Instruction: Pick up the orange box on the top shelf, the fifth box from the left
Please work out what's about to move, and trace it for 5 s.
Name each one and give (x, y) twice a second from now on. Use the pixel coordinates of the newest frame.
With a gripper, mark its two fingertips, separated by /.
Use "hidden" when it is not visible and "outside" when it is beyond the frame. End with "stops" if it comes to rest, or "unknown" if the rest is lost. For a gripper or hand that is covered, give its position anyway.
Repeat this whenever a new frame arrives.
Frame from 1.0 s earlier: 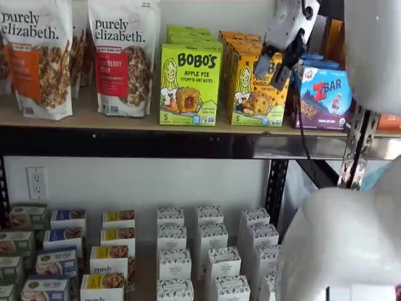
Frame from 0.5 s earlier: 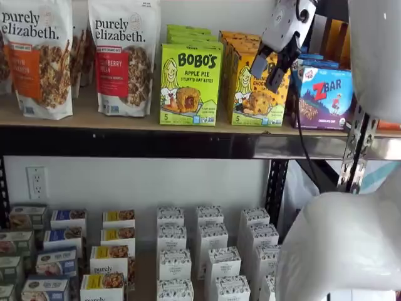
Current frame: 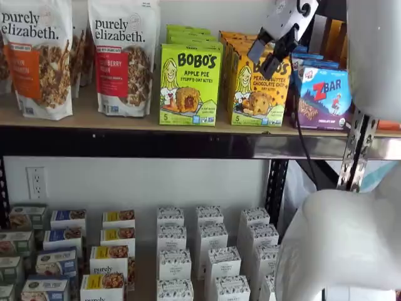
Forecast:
robot gripper: (253, 60)/(265, 77) (253, 48)/(262, 64) (253, 38)/(260, 56) (254, 38)/(260, 58) (256, 45)/(262, 67) (253, 51)/(261, 74) (253, 53)/(261, 79) (252, 55)/(259, 83) (252, 57)/(259, 85) (252, 61)/(258, 87) (253, 66)/(257, 87)

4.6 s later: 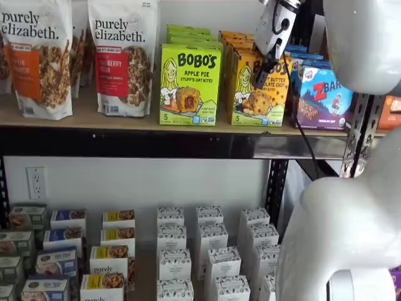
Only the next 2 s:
robot gripper: (253, 61)/(258, 88) (253, 67)/(256, 87) (254, 73)/(255, 87) (253, 75)/(254, 86) (256, 72)/(257, 83)

